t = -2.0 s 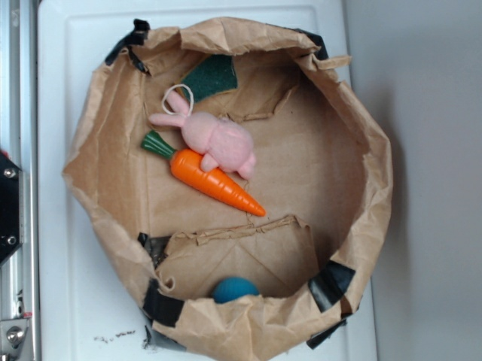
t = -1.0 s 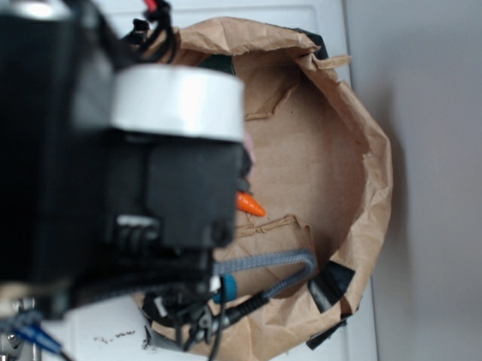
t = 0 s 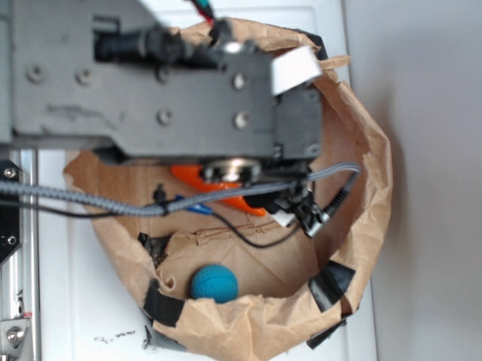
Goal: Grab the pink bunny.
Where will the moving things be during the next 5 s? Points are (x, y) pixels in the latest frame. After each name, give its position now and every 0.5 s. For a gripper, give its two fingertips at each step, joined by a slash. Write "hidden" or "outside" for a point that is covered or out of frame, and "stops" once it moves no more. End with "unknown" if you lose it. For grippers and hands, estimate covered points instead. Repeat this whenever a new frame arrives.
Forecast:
orange toy carrot: (202, 174) (199, 176) (195, 178) (192, 180) (194, 174) stops
robot gripper: (275, 207)/(230, 124) (264, 195)/(220, 117) (254, 183)/(211, 110) (243, 172)/(201, 103) (282, 155)/(244, 89) (310, 144)/(269, 80) (297, 150)/(260, 86) (261, 137)/(227, 72) (260, 143)/(230, 75) (239, 167)/(227, 92) (212, 174)/(212, 102)

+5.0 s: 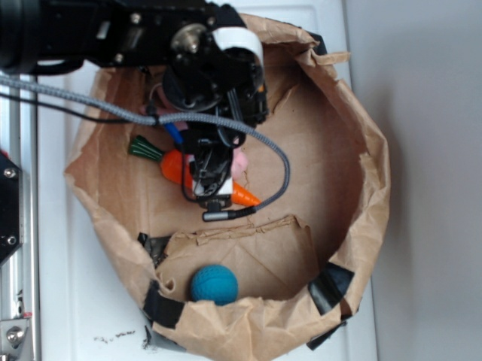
pink plush bunny: (205, 138) (205, 138) (205, 147) (206, 151) (206, 151) (206, 151) (206, 151) (206, 151) (206, 151) (209, 153) (215, 156)
orange toy carrot: (194, 173) (194, 173) (188, 180) (188, 182) stops
robot gripper: (212, 174)/(212, 102) (226, 178)/(219, 105) (235, 169)/(224, 117) (245, 160)/(233, 108) (265, 150)/(252, 86) (249, 126)/(235, 62) (228, 126)/(223, 64) (217, 144)/(225, 79) (209, 160)/(225, 96) (210, 167)/(225, 109) (220, 173)/(227, 120)

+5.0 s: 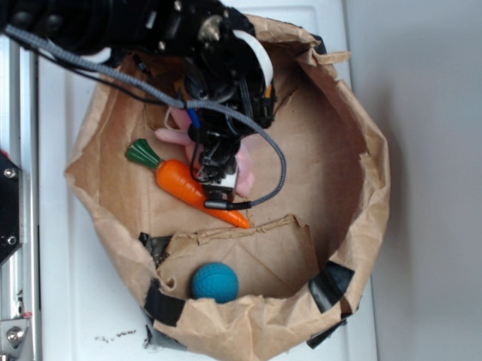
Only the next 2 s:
pink plush bunny: (215, 156) (221, 154) (227, 152) (231, 151) (235, 150)
orange toy carrot: (186, 185) (189, 181) (193, 177) stops
robot gripper: (220, 173)/(227, 120) (226, 170)/(230, 122) (232, 168)/(232, 123) (241, 167)/(239, 125) (252, 167)/(249, 126)

